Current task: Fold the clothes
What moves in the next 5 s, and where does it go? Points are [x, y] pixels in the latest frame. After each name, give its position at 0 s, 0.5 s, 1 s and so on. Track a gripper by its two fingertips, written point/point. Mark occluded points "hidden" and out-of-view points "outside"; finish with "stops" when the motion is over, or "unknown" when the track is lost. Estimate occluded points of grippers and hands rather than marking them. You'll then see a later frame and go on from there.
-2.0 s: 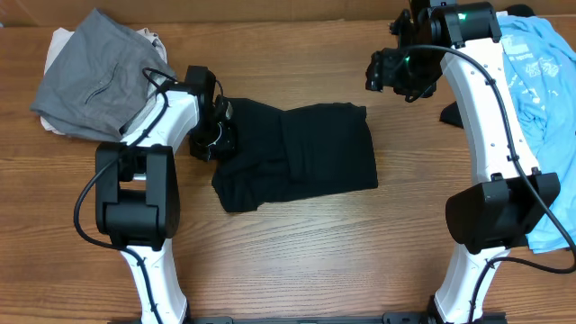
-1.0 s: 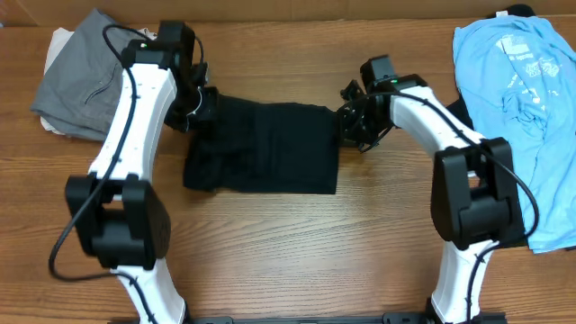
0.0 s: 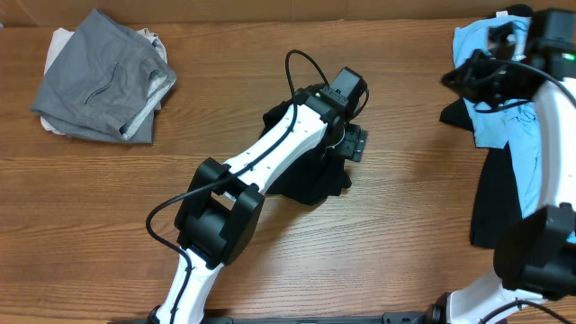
black garment: [304, 148] [304, 148] [304, 148] [305, 148] [308, 147] [312, 148] [312, 149] [312, 149] [315, 150] [321, 152] [328, 153]
robot's left gripper: [323, 142]/[357, 150] [253, 9]/[304, 5] [200, 49]/[246, 38] [201, 51]/[247, 40] [198, 51]/[244, 40] [196, 52]/[242, 41] [193, 51]/[240, 41] [192, 51]/[239, 41] [192, 55]/[239, 44] [218, 64]/[265, 60] [295, 139]/[333, 153]
robot's right gripper: [442, 82]/[442, 82] [401, 96]/[409, 99] [311, 124]/[335, 115] [305, 125]/[322, 118] [360, 109]/[360, 109] [341, 130]/[362, 130] [295, 164]/[313, 160] [298, 166]/[298, 166] [348, 149]/[361, 149] [377, 133]/[417, 144] [408, 122]/[445, 140]

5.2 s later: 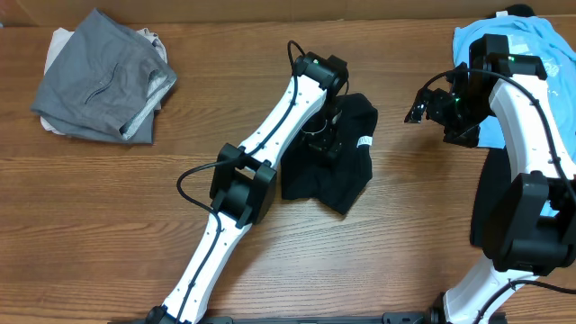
black garment: [330, 154] [270, 134] [214, 118] [213, 119] [212, 120] [212, 121] [227, 79] [115, 40] [79, 38] [77, 44] [74, 51]
robot's left gripper: [294, 148]/[330, 163] [232, 138]/[268, 150] [208, 93]/[247, 89] [242, 105]/[280, 99] [223, 118]/[255, 113] [231, 121]/[233, 121] [216, 72]/[218, 72] [98, 16]/[101, 16] [64, 39]/[66, 39] [59, 47]/[62, 47] [38, 45]/[41, 46]

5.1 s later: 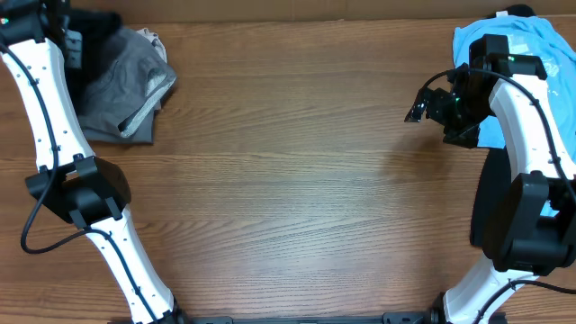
black garment: [74, 52] [123, 71] [153, 83] [153, 83] [153, 83] [153, 83] [119, 57] [109, 67] stops
robot's left gripper: [49, 58]/[66, 61] [151, 87]/[190, 86] [136, 68]/[180, 67] [52, 92]/[97, 77] [100, 100]/[135, 92] [130, 95]/[141, 91] [88, 58]/[90, 57] [49, 78]/[90, 61] [63, 34]/[108, 18] [92, 25]/[137, 12] [92, 25]/[137, 12]
robot's right gripper: [408, 121]/[445, 140] [408, 116]/[445, 134] [407, 120]/[445, 137] [407, 119]/[445, 136] [407, 119]/[445, 136] [407, 118]/[444, 135] [407, 118]/[444, 135] [406, 120]/[444, 137] [408, 96]/[447, 109] [437, 74]/[489, 79] [438, 75]/[490, 79]

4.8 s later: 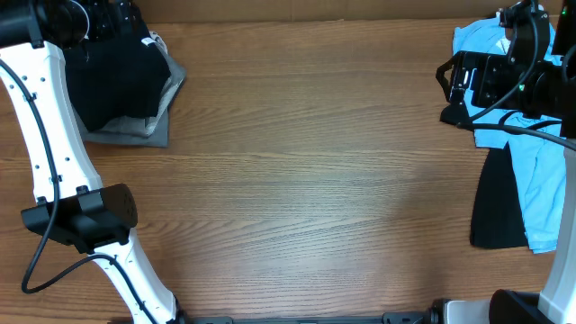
robot's left gripper: [92, 25]/[137, 12] [92, 25]/[137, 12] [92, 25]/[137, 12] [92, 25]/[137, 12] [92, 25]/[137, 12] [92, 25]/[137, 12] [92, 25]/[137, 12] [114, 25]/[162, 16] [131, 72]/[180, 70] [156, 158]/[204, 163] [168, 183]/[214, 189]
robot's right gripper: [438, 75]/[490, 79] [445, 55]/[500, 57] [393, 140]/[443, 125] [389, 189]/[433, 176] [395, 188]/[441, 177] stops

